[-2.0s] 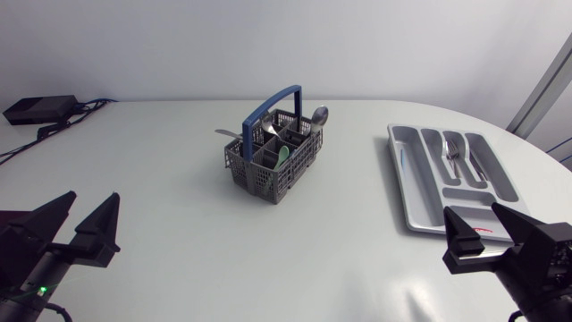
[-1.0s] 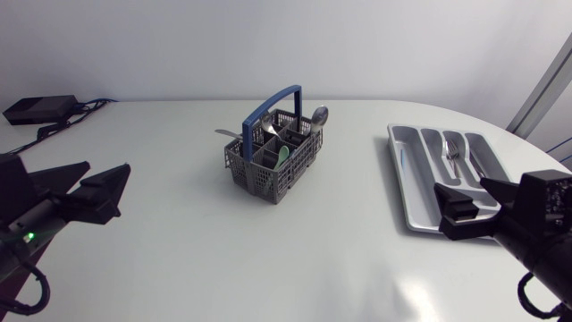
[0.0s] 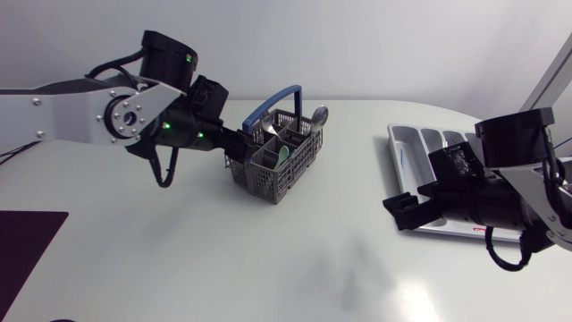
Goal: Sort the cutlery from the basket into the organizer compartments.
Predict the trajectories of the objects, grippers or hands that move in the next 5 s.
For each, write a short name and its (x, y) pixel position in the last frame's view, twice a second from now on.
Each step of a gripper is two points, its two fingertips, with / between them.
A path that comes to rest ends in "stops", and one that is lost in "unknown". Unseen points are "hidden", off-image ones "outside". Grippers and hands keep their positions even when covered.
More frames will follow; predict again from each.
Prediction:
gray cutlery basket with blue handle: (273, 152) (273, 152) (273, 152) (266, 164) (250, 199) (245, 208) (244, 208) (245, 208) (253, 203) (259, 198) (261, 193)
light blue straw: (299, 150) (299, 150) (299, 150) (291, 170) (272, 211) (265, 222) (265, 223) (266, 221) (266, 217) (250, 217) (248, 210)
pale green plastic spoon: (280, 161) (280, 161) (280, 161) (271, 175) (247, 218) (240, 230) (240, 231) (240, 230) (242, 223) (235, 211) (237, 201)
robot's left gripper: (229, 141)/(256, 153) (249, 139)/(265, 147) (247, 146)/(255, 149) (242, 155)/(247, 158) (204, 206)/(210, 211) (172, 186)/(189, 202) (151, 241)/(159, 255) (184, 236)/(185, 239) (199, 217)/(200, 218) (212, 185)/(213, 186) (221, 178)/(222, 179)
robot's right gripper: (381, 206)/(418, 193) (379, 205)/(415, 191) (374, 207)/(410, 192) (370, 208)/(406, 192) (363, 210)/(399, 192) (345, 197)/(379, 180) (327, 181)/(345, 175) (313, 167)/(314, 167) (301, 175)/(301, 175) (313, 199)/(313, 199) (317, 198)/(317, 198)

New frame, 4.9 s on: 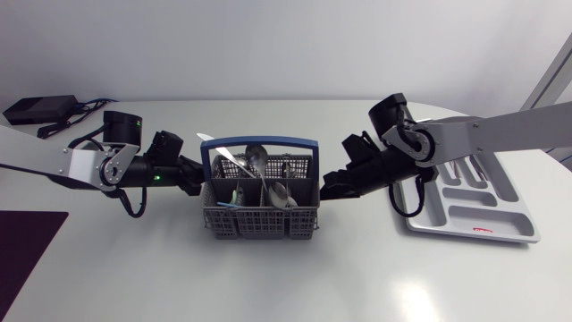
robot's left gripper: (219, 178)/(220, 179) (194, 181)/(198, 183) (170, 167)/(178, 178) (205, 198)/(211, 220) (221, 205)/(227, 226) (227, 207)/(232, 223) (233, 211)/(235, 219) (228, 201)/(230, 205) (214, 200)/(217, 209) (219, 210)/(222, 226) (227, 208)/(231, 222)
robot's right gripper: (315, 199)/(315, 199) (329, 196)/(334, 196) (332, 189)/(353, 182) (338, 200)/(363, 183) (326, 213)/(353, 190) (322, 216)/(348, 193) (322, 219)/(348, 196) (320, 225)/(346, 200) (319, 230)/(345, 204) (317, 233)/(343, 206) (319, 237)/(344, 209)

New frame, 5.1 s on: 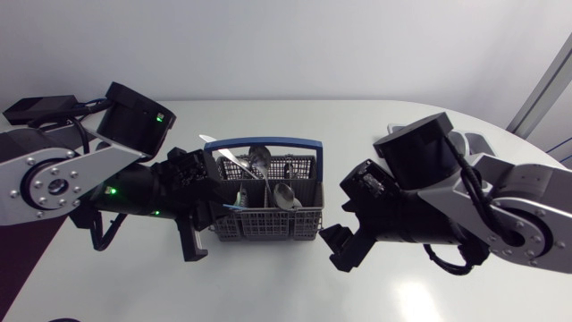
light blue straw: (252, 211) (252, 210) (252, 202) (253, 189) (264, 185) (255, 156) (283, 186) (307, 210) (307, 212) (344, 200) (409, 184)
robot's left gripper: (228, 211)/(231, 221) (230, 211)/(231, 213) (231, 199)/(231, 199) (213, 173)/(213, 173) (228, 180)/(228, 180) (210, 150)/(210, 150) (266, 198)/(266, 199) (274, 200)/(275, 201) (274, 195)/(274, 196) (217, 113)/(238, 134) (180, 131)/(207, 163)
robot's right gripper: (319, 237)/(345, 210) (321, 239)/(346, 212) (321, 238)/(346, 210) (315, 233)/(341, 200) (294, 228)/(319, 185) (302, 220)/(330, 169) (305, 229)/(330, 178) (301, 223)/(313, 198) (301, 217)/(302, 215) (336, 206)/(337, 205) (418, 167)/(419, 166)

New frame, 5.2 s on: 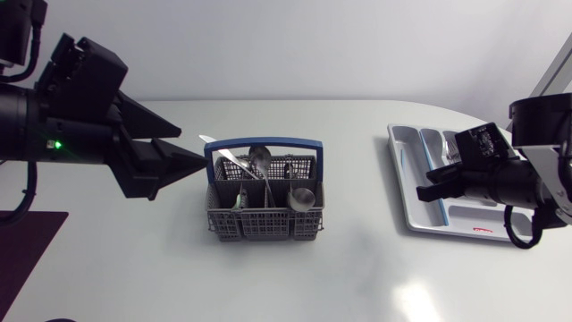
light blue straw: (434, 178) (427, 180) (422, 181) (417, 182) (412, 182) (412, 182) hidden hidden hidden hidden hidden
pale green plastic spoon: (239, 204) (239, 204) hidden hidden hidden (236, 206) (231, 200) (220, 175) (240, 162) (281, 188) (302, 206)
robot's left gripper: (182, 141)/(209, 174) (202, 181)/(229, 211) (208, 198)/(237, 221) (221, 199)/(246, 216) (231, 204)/(245, 212) (238, 208)/(241, 209) (231, 197)/(231, 197) (219, 171)/(219, 171) (219, 146)/(219, 146) (274, 181)/(274, 182) (297, 198)/(297, 198)
robot's right gripper: (426, 176)/(427, 176) (422, 178)/(422, 178) (416, 180)/(418, 180) (407, 171)/(430, 172) (387, 156)/(417, 152) (357, 172)/(389, 159) (319, 204)/(349, 177) (302, 215)/(331, 178) (300, 216)/(331, 167) (303, 239)/(326, 184) (297, 237)/(310, 198)

